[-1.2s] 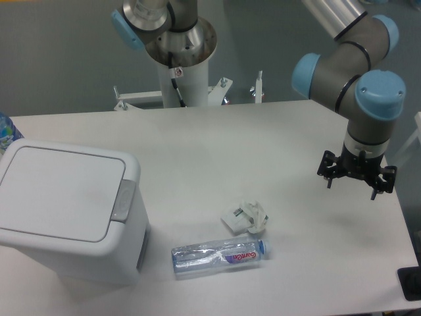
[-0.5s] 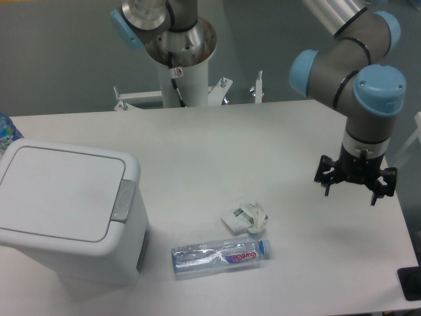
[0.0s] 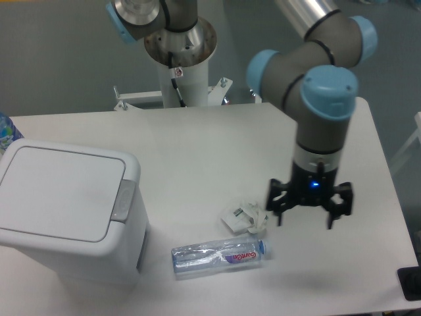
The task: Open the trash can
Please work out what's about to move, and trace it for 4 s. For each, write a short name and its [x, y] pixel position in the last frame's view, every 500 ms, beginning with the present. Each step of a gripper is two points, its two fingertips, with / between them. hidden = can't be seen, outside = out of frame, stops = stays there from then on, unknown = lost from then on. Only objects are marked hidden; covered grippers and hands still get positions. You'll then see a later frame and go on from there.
white trash can lid: [60, 193] [60, 193] [60, 193] [60, 193] [60, 193] [53, 189] [30, 179] [8, 168] [8, 168]
gripper: [329, 226]/[283, 222] [259, 231]/[209, 228] [192, 218]/[138, 212] [189, 216]/[137, 211] [185, 218]/[134, 212] [183, 216]/[132, 210] [181, 216]/[130, 210] [199, 214]/[148, 208] [271, 216]/[224, 210]

